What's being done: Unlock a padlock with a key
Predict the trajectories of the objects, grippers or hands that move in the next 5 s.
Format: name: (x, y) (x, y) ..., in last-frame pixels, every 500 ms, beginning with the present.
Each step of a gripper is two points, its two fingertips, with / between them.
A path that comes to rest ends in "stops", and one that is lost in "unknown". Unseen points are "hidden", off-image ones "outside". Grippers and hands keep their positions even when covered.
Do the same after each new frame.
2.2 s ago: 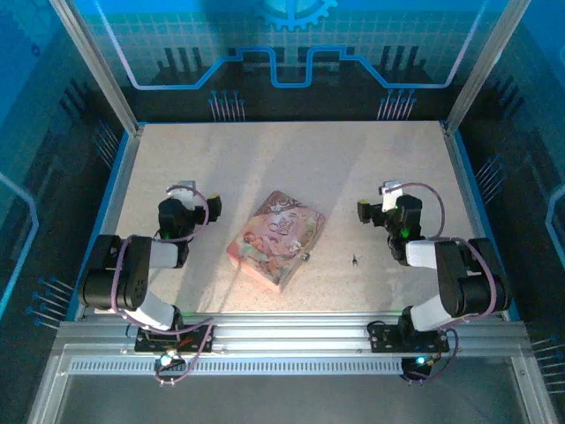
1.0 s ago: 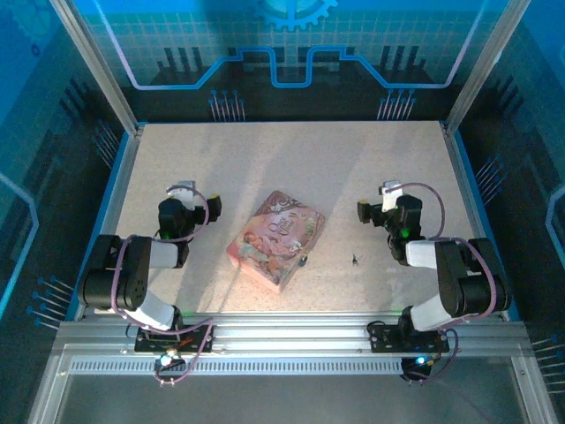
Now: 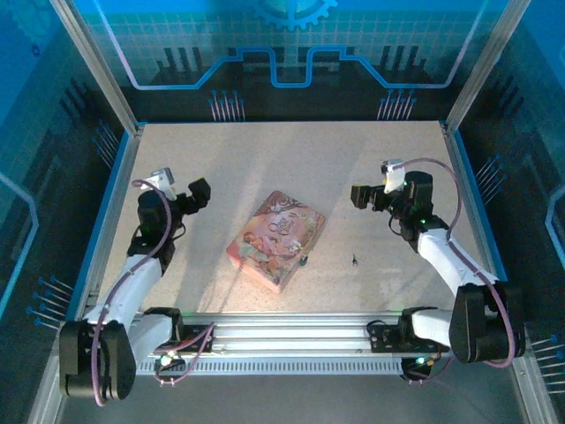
pink illustrated tin box: (275, 240) (275, 240) (275, 240) (275, 240) (276, 235) (279, 223) (282, 212) (282, 207) stops
small metal padlock: (305, 259) (305, 259) (305, 259) (305, 259) (300, 257) (295, 249) (290, 239) stops
robot's left gripper: (172, 187)/(199, 178) (208, 233)/(231, 220) (227, 264)/(249, 248) (242, 262)/(263, 245) (239, 253)/(261, 235) (236, 231)/(259, 213) (240, 211)/(262, 195) (239, 203)/(262, 188) (227, 210)/(249, 197) (252, 240)/(274, 230) (258, 240)/(280, 229)
robot's right gripper: (358, 186)/(385, 185) (325, 204)/(347, 201) (309, 212)/(329, 209) (297, 213)/(315, 211) (299, 215)/(316, 212) (302, 213)/(320, 210) (305, 209)/(325, 208) (309, 202)/(331, 201) (334, 216)/(358, 218) (348, 250)/(368, 255) (351, 258)/(366, 262)

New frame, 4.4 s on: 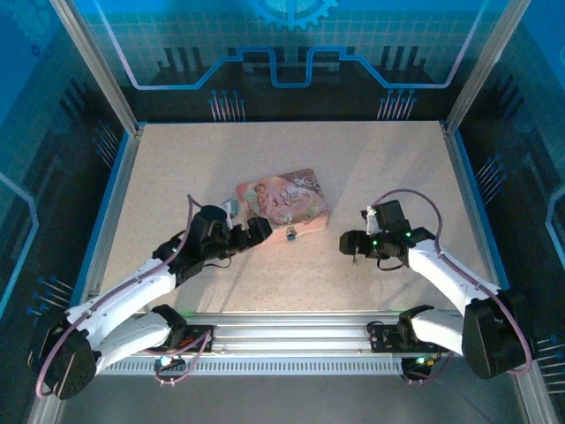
small silver key: (355, 260) hidden hidden hidden (350, 258) (346, 257) hidden (310, 231) (295, 229) stops
robot's left gripper: (247, 236)/(269, 225) (258, 240)/(280, 230) (258, 239)/(280, 229) (259, 238)/(280, 228) (259, 238)/(280, 228) (264, 237)/(281, 221) (276, 237)/(283, 214) (292, 234)/(291, 211) (298, 235)/(295, 212) (294, 233)/(291, 217) (293, 230)/(290, 219)
robot's right gripper: (346, 245)/(367, 250) (351, 257)/(366, 261) (354, 261)/(364, 264) (356, 262)/(361, 264) (357, 260)/(358, 260) (352, 255)/(353, 255) (338, 239)/(339, 240) (316, 229)/(316, 229) (300, 225)/(300, 225) stops

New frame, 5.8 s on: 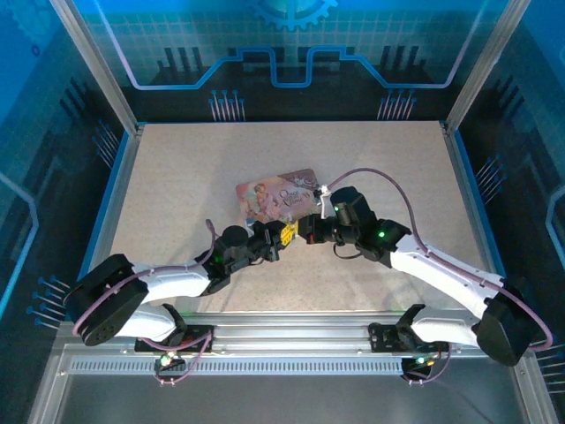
small silver key: (293, 228) (292, 229) (276, 214) (279, 213) (281, 213) (281, 213) (281, 214) (282, 216) (308, 224) (327, 233) (339, 242)
robot's left gripper: (291, 225)/(291, 222) (289, 223)/(289, 223) (269, 202)/(269, 202) (273, 198)/(273, 198) (274, 197)/(274, 197) (274, 197)/(274, 197) (273, 197)/(273, 197) (271, 198)/(276, 197) (258, 200)/(278, 196) (283, 194)/(309, 198) (305, 192)/(329, 198)
robot's right gripper: (300, 224)/(300, 224) (300, 225)/(303, 225) (305, 221)/(315, 222) (294, 212)/(301, 212) (285, 214)/(291, 214) (283, 214)/(287, 214) (284, 215)/(285, 215) (288, 216)/(288, 216) (311, 225)/(312, 225) (345, 247)/(346, 247) (352, 252)/(353, 252)

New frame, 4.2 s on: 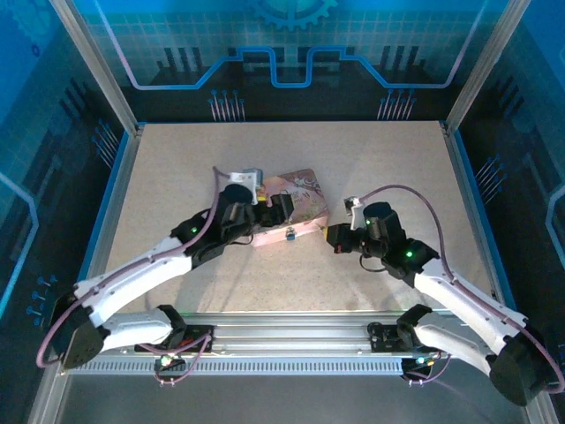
pink illustrated tin box: (282, 207) (282, 207) (282, 207) (283, 208) (285, 213) stops
small metal padlock: (290, 235) (290, 235) (290, 235) (289, 236) (285, 242) (281, 246) (280, 248) (280, 248) (280, 248) (280, 248) hidden
small silver key: (320, 228) (332, 236) (343, 245) (352, 252) (351, 252) (348, 252) (341, 251) (325, 240) (315, 231) (308, 226) (305, 226)
robot's left gripper: (263, 197)/(288, 196) (293, 193)/(318, 199) (311, 194)/(335, 201) (316, 201)/(339, 209) (317, 213)/(340, 223) (313, 223)/(336, 232) (302, 215)/(328, 225) (270, 234)/(294, 245) (256, 245)/(279, 250) (257, 239)/(276, 240) (262, 236)/(280, 237)
robot's right gripper: (329, 231)/(330, 231) (349, 249)/(349, 249) (354, 253)/(354, 253) (356, 252)/(357, 252) (356, 253)/(357, 253) (356, 255)/(356, 255) (346, 254)/(347, 254) (333, 245)/(333, 245) (319, 230)/(319, 230) (316, 228)/(317, 228) (312, 229)/(313, 229)

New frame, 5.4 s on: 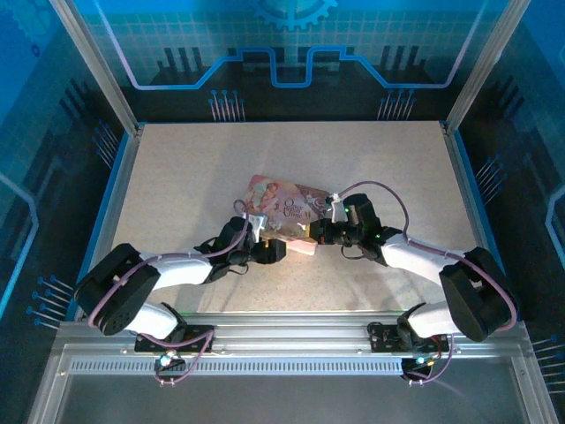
small silver key: (303, 227) (303, 227) (303, 227) (303, 227) (304, 226) (306, 230) (307, 238) (309, 245) (304, 242) (298, 237) (291, 236)
robot's left gripper: (270, 241)/(286, 244) (271, 241)/(284, 242) (274, 242)/(283, 244) (277, 242)/(284, 242) (278, 241)/(283, 242) (281, 239)/(287, 239) (284, 236)/(289, 235) (284, 239)/(289, 238) (282, 242)/(295, 237) (276, 239)/(284, 226) (278, 239)/(277, 224)
robot's right gripper: (310, 229)/(311, 229) (310, 229)/(311, 229) (310, 229)/(310, 229) (310, 229)/(310, 229) (311, 230)/(311, 230) (317, 238)/(318, 238) (318, 251)/(319, 250) (315, 247)/(315, 247) (313, 242)/(313, 242) (306, 232)/(307, 232) (291, 233)/(292, 233)

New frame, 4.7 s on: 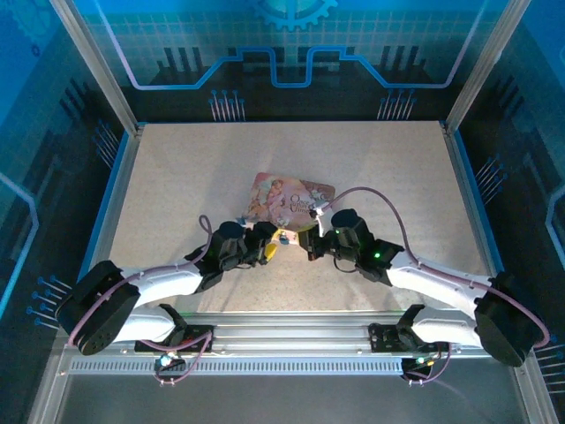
small silver key: (296, 235) (288, 236) (282, 238) (281, 238) (275, 235) (272, 232) (270, 230) (268, 227) (280, 226) (294, 223) (310, 216)
robot's left gripper: (275, 241)/(279, 227) (282, 237)/(279, 223) (285, 236)/(283, 229) (282, 229)/(282, 229) (273, 220)/(273, 219) (265, 202)/(265, 202) (268, 203)/(268, 203) (268, 202)/(268, 202) (267, 202)/(267, 202) (249, 219)/(272, 217) (249, 235)/(274, 236)
robot's right gripper: (300, 232)/(301, 232) (287, 235)/(288, 235) (284, 236)/(284, 236) (284, 234)/(284, 234) (290, 236)/(297, 233) (290, 226)/(295, 222) (276, 226)/(280, 223) (270, 228)/(272, 226) (272, 228)/(273, 228) (303, 225)/(303, 225) (315, 221)/(315, 221)

